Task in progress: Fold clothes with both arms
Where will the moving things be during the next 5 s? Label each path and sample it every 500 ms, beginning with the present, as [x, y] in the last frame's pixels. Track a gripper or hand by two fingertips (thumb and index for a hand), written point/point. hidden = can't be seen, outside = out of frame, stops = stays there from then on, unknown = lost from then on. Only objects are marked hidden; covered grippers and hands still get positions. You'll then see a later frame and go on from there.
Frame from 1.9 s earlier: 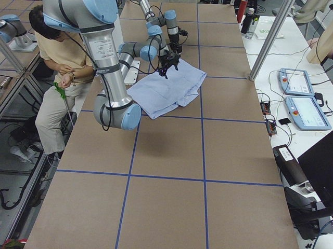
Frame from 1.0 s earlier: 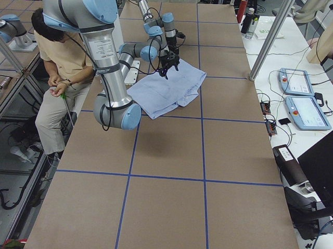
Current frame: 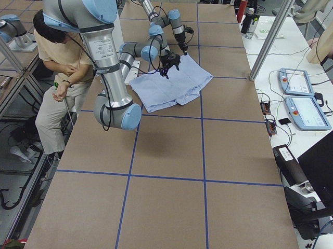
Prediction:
light blue shirt: [172, 85] [185, 77] [188, 75] stops
human hand on the left: [76, 70]/[74, 73] [75, 70]/[73, 73] [75, 70]/[73, 73] [76, 71]/[74, 74] [76, 71]/[74, 74] [75, 71]/[73, 73] [77, 70]/[74, 72] [77, 69]/[75, 71] [77, 67]/[75, 71] [75, 68]/[72, 72] [70, 73]/[66, 77]
human hand on the right: [54, 94]/[55, 100] [54, 93]/[55, 100] [55, 94]/[56, 101] [56, 95]/[58, 101] [57, 95]/[59, 101] [57, 95]/[58, 101] [58, 95]/[59, 101] [58, 96]/[59, 101] [58, 96]/[60, 102] [59, 94]/[60, 100] [60, 89]/[59, 94]
robot's left gripper: [187, 55]/[187, 55] [210, 54]/[210, 54] [221, 52]/[222, 52] [214, 46]/[216, 48] [211, 45]/[213, 47] [210, 46]/[212, 47] [210, 46]/[212, 47] [210, 46]/[212, 47] [210, 46]/[212, 47] [204, 46]/[206, 46] [179, 49]/[182, 48]
robot's right gripper: [178, 71]/[168, 79] [179, 70]/[170, 78] [179, 70]/[169, 78] [171, 70]/[161, 78] [166, 77]/[157, 84] [163, 79]/[154, 86] [160, 81]/[151, 87] [158, 83]/[153, 86] [156, 84]/[155, 84] [155, 82]/[155, 82] [151, 81]/[151, 81]

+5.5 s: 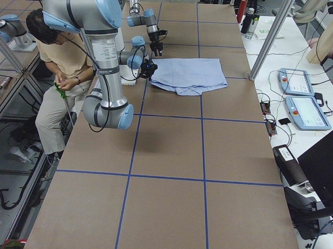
light blue shirt: [189, 76] [189, 76] [189, 76] [189, 76] [189, 76] [187, 76] [183, 75] [184, 75] [185, 76] [190, 75] [197, 74]
human hand on the left: [65, 77]/[60, 82] [66, 75]/[63, 80] [68, 74]/[66, 79] [66, 71]/[61, 80] [64, 67]/[56, 80] [65, 63]/[57, 72] [64, 62]/[61, 69] [60, 60]/[57, 65] [57, 58]/[52, 61] [55, 55]/[49, 56] [55, 51]/[48, 52]
human hand on the right: [61, 84]/[58, 88] [64, 80]/[61, 85] [67, 77]/[63, 82] [65, 73]/[60, 82] [62, 69]/[55, 81] [62, 65]/[53, 74] [62, 65]/[53, 73] [62, 60]/[53, 66] [62, 55]/[53, 59] [62, 51]/[53, 53] [62, 49]/[53, 49]
robot's left gripper: [157, 57]/[161, 56] [151, 59]/[155, 59] [152, 59]/[155, 59] [152, 60]/[155, 60] [152, 61]/[153, 61] [152, 60]/[152, 60] [147, 55]/[147, 55] [147, 45]/[147, 45] [164, 42]/[164, 42] [183, 44]/[183, 44] [202, 49]/[202, 49]
robot's right gripper: [151, 81]/[150, 81] [150, 80]/[150, 80] [150, 79]/[150, 79] [151, 79]/[150, 79] [151, 79]/[150, 79] [151, 78]/[150, 78] [147, 74]/[147, 74] [147, 68]/[147, 68] [163, 67]/[163, 67] [184, 66]/[184, 66] [205, 71]/[205, 71]

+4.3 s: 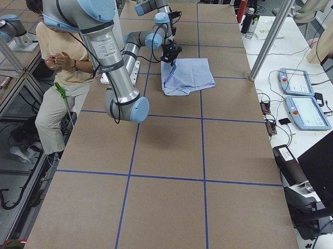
light blue shirt: [186, 76] [194, 75] [200, 74] [202, 76] [204, 78] [206, 77] [207, 76] stops
human hand on the left: [55, 57]/[49, 59] [55, 53]/[48, 54] [54, 49]/[46, 49] [66, 50]/[62, 48] [56, 48]/[48, 45] [53, 44]/[46, 41] [52, 41]/[45, 36] [53, 39]/[48, 34] [53, 39]/[49, 34] [50, 41]/[44, 35] [51, 43]/[45, 37]
human hand on the right: [62, 52]/[54, 56] [62, 50]/[53, 51] [63, 49]/[52, 47] [68, 46]/[60, 49] [62, 44]/[52, 43] [59, 42]/[49, 39] [57, 40]/[47, 35] [58, 39]/[49, 33] [59, 38]/[50, 33] [54, 38]/[45, 34] [55, 39]/[47, 35]
robot's left gripper: [174, 43]/[174, 43] [195, 47]/[195, 47] [208, 50]/[208, 50] [212, 54]/[212, 54] [215, 57]/[215, 57] [217, 58]/[217, 58] [216, 58]/[219, 59] [218, 52]/[221, 52] [207, 39]/[208, 40] [200, 27]/[199, 29] [198, 14]/[196, 17]
robot's right gripper: [173, 66]/[173, 66] [197, 70]/[197, 70] [209, 73]/[209, 73] [213, 77]/[213, 77] [215, 80]/[215, 80] [217, 83]/[217, 83] [219, 82]/[216, 84] [228, 76]/[221, 82] [229, 82]/[220, 90] [220, 106]/[215, 117] [206, 139]/[206, 154]

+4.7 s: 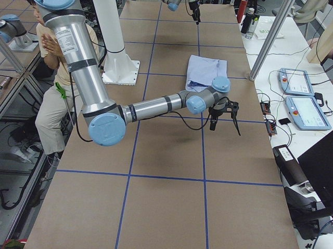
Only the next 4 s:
human hand on the left: [49, 42]/[42, 36] [53, 43]/[47, 37] [57, 44]/[52, 39] [58, 45]/[54, 40] [57, 47]/[53, 42] [56, 49]/[53, 43] [59, 44]/[55, 38] [60, 42]/[56, 37] [58, 48]/[54, 43]
human hand on the right: [53, 38]/[44, 34] [56, 40]/[49, 36] [60, 41]/[53, 37] [61, 41]/[55, 38] [60, 41]/[54, 39] [60, 41]/[53, 39] [63, 38]/[56, 36] [64, 38]/[57, 35] [62, 41]/[55, 42]
robot's left gripper: [200, 23]/[198, 25] [196, 10]/[194, 13] [191, 6]/[187, 10] [189, 5]/[185, 9] stops
robot's right gripper: [215, 117]/[212, 130] [198, 150]/[199, 166] [185, 159]/[186, 177] [185, 159]/[186, 177] [188, 152]/[189, 170] [189, 153]/[192, 171] [187, 152]/[190, 169] [183, 153]/[186, 170] [183, 154]/[186, 170]

